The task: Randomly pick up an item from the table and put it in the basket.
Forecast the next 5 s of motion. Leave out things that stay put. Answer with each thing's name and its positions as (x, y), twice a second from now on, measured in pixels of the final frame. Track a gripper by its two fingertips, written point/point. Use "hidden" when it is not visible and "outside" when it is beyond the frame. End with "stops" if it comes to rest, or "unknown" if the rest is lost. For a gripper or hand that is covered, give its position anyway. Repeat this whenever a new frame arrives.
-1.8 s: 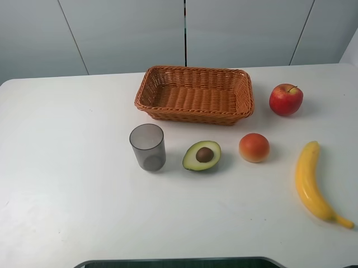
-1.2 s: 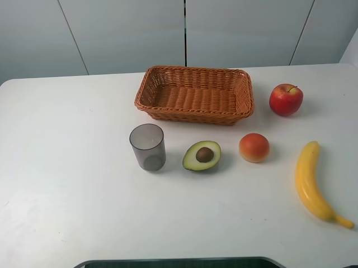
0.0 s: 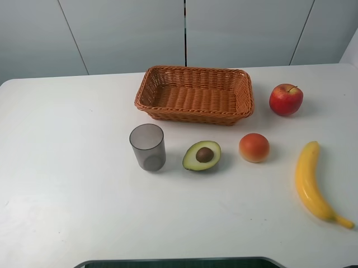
black robot gripper: outside outside outside outside (329, 138)/(357, 128) (279, 144)/(322, 136) (218, 147)/(267, 143) (194, 141)/(241, 144) (177, 143)/(223, 154) (176, 149)/(222, 158) (179, 149)/(224, 156)

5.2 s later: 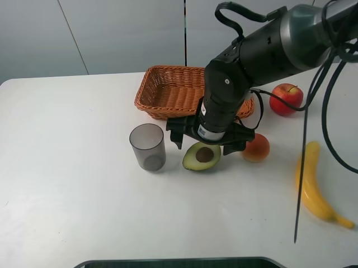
halved avocado with pit: (202, 156) (202, 156) (202, 155) (201, 154) (197, 114) (212, 82) (217, 80) (218, 96) (216, 97) stops
black robot gripper: (180, 149)/(225, 155) (181, 156)/(225, 159) (185, 157)/(220, 160) (185, 156)/(219, 159) (179, 115)/(216, 117) (194, 82)/(231, 85) (201, 80)/(234, 82) (197, 91)/(234, 92) (235, 102)/(279, 105) (275, 114)/(326, 118) outside

